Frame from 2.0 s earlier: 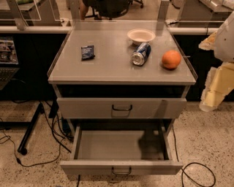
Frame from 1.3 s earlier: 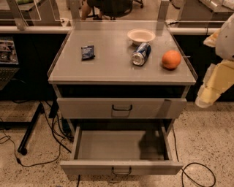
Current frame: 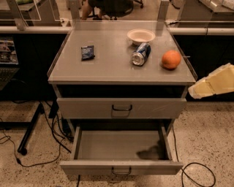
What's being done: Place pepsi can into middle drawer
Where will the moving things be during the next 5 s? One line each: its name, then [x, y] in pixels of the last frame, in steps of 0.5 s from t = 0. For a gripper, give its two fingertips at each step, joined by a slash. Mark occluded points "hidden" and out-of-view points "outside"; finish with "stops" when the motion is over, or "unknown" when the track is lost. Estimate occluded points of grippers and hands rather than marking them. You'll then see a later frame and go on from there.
robot gripper with yellow fingers: [190, 92]/[233, 61] [181, 79]/[230, 58] [161, 59]/[217, 44] [149, 49]/[201, 42] [151, 49]/[202, 43] [143, 41]/[192, 38] [131, 35]/[181, 30] [130, 34]/[178, 34] [132, 37]/[178, 38] [131, 36]/[176, 38] [128, 34]/[173, 37]

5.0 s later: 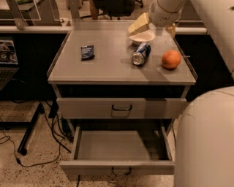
blue pepsi can: [141, 54] [141, 54] [141, 54] [141, 54] [141, 54] [141, 54] [141, 54] [141, 54] [142, 53] [144, 52] [146, 50]
robot gripper with yellow fingers: [128, 34]/[173, 37] [121, 34]/[164, 37] [121, 37]/[163, 41] [123, 41]/[164, 45] [126, 44]/[165, 49] [125, 46]/[164, 50] [124, 49]/[163, 52] [127, 51]/[159, 54] [132, 52]/[154, 54] [135, 53]/[152, 53] [136, 52]/[153, 50]

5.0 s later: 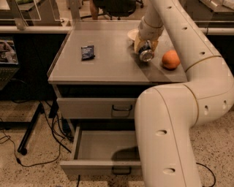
blue pepsi can: [146, 50] [151, 51] [157, 56] [163, 63] [169, 71] [167, 77] [165, 88] [167, 100] [165, 108] [163, 112] [159, 119]
robot gripper with yellow fingers: [136, 52]/[153, 50] [144, 54]/[158, 47] [152, 59]/[164, 51] [159, 67]/[169, 59] [166, 74]/[175, 66] [164, 80]/[172, 71] [162, 91]/[169, 81] [163, 103]/[170, 93] [159, 110]/[167, 102] [157, 115]/[165, 108] [153, 121]/[161, 114]

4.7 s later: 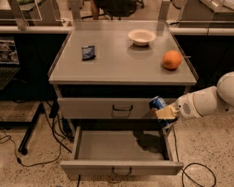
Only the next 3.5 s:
blue pepsi can: [163, 112] [158, 122] [152, 130] [147, 136] [145, 140] [143, 143] [143, 144] [142, 144]
robot gripper with yellow fingers: [157, 115]/[165, 108] [151, 124]/[159, 117] [146, 132]/[154, 126] [142, 137]/[151, 132] [139, 140]/[149, 135] [138, 142]/[148, 138] [137, 143]/[147, 139] [136, 143]/[148, 138]

